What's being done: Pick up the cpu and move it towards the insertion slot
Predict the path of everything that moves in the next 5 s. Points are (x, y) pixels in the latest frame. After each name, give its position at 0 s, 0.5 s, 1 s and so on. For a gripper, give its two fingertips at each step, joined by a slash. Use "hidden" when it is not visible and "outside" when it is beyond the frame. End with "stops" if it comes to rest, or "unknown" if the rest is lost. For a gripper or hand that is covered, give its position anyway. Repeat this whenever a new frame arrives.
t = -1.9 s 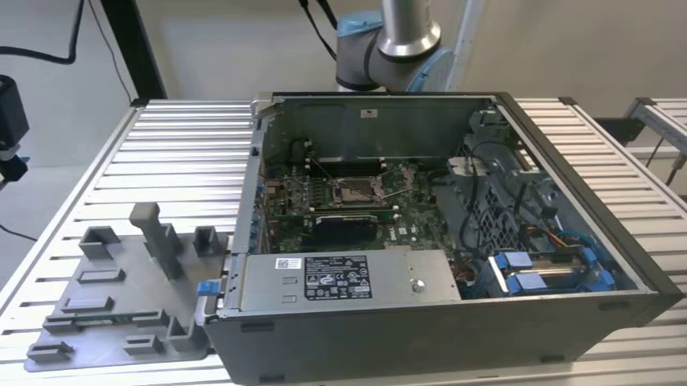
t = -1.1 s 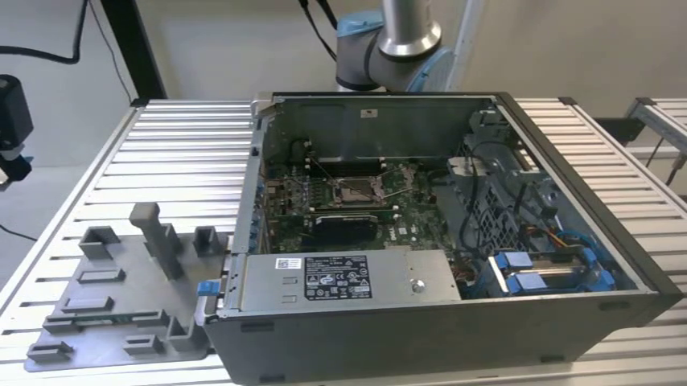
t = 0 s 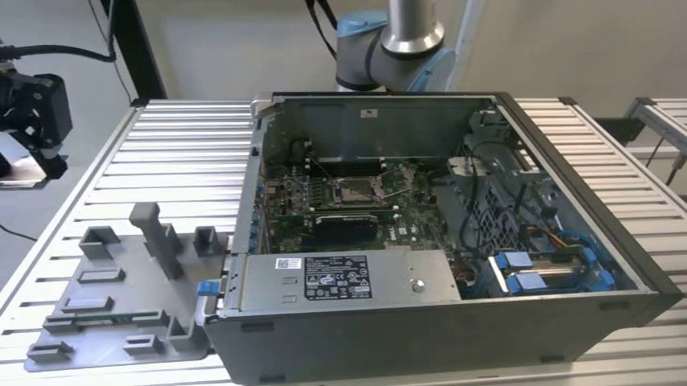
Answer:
square silver CPU chip: (24, 174) (41, 172) (59, 171) (77, 170) (96, 169) (115, 168) (128, 167) (147, 165) (168, 164) (184, 163) (201, 162)
gripper: (32, 172)/(32, 172) (50, 172)/(50, 172) (67, 171)/(67, 171) (85, 170)/(85, 170) (103, 169)/(103, 169) (121, 169)/(121, 169) (138, 168)/(138, 168) (156, 167)/(156, 167) (173, 167)/(173, 167) (191, 166)/(191, 166) (207, 165)/(207, 165)

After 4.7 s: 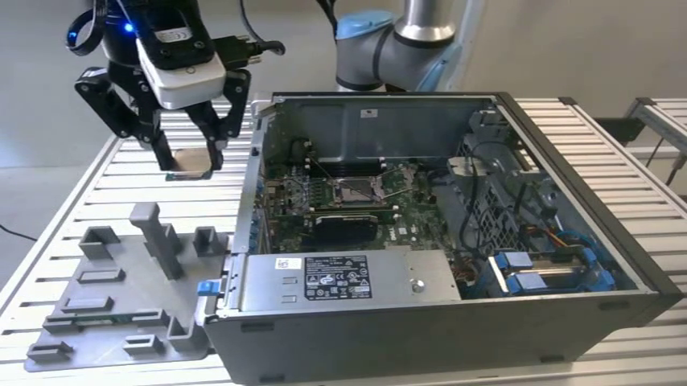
square silver CPU chip: (190, 163) (209, 162) (229, 161) (243, 160) (257, 159) (272, 159) (287, 158) (304, 157) (321, 156) (340, 156) (356, 155)
gripper: (197, 166)/(197, 166) (214, 165)/(214, 165) (230, 165)/(230, 165) (245, 164)/(245, 164) (258, 164)/(258, 164) (272, 163)/(272, 163) (287, 163)/(287, 163) (301, 162)/(301, 162) (320, 161)/(320, 161) (339, 161)/(339, 161) (354, 160)/(354, 160)

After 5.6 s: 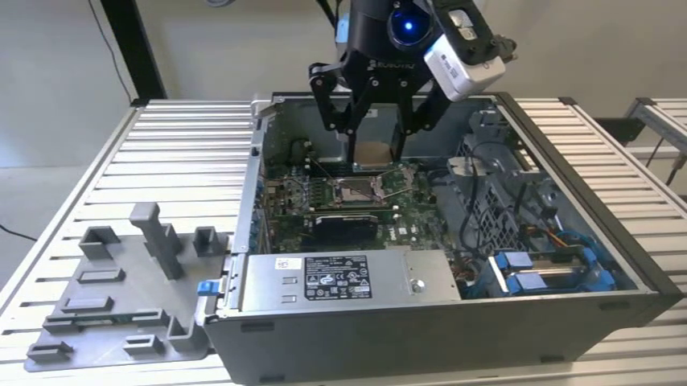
square silver CPU chip: (372, 154) (375, 154) (376, 154) (376, 154) (375, 152) (374, 147) (372, 142) (371, 136) (370, 132) (369, 128) (368, 125)
gripper: (369, 160)/(369, 160) (373, 160)/(373, 160) (373, 160)/(373, 160) (373, 160)/(373, 160) (373, 158)/(373, 158) (371, 153)/(371, 153) (370, 147)/(370, 147) (369, 142)/(369, 142) (368, 137)/(368, 137) (367, 133)/(367, 133) (366, 130)/(366, 130)

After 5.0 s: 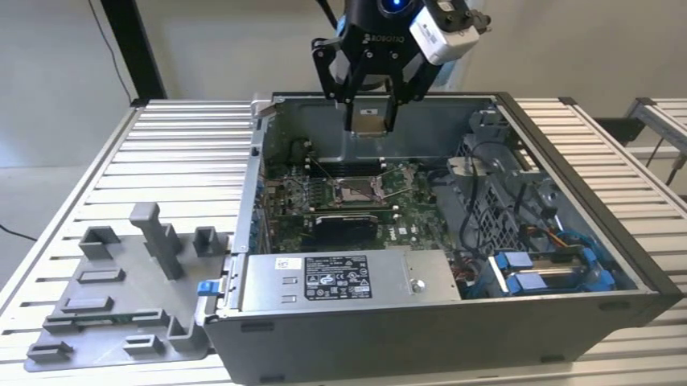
square silver CPU chip: (368, 125) (368, 123) (367, 121) (367, 120) (367, 120) (367, 118) (366, 117) (366, 116) (366, 114) (365, 110) (363, 104)
gripper: (366, 130)/(366, 130) (365, 128)/(365, 128) (365, 126)/(365, 126) (365, 125)/(365, 125) (365, 125)/(365, 125) (364, 124)/(364, 124) (364, 122)/(364, 122) (364, 121)/(364, 121) (363, 119)/(363, 119) (363, 117)/(363, 117) (361, 110)/(361, 110)

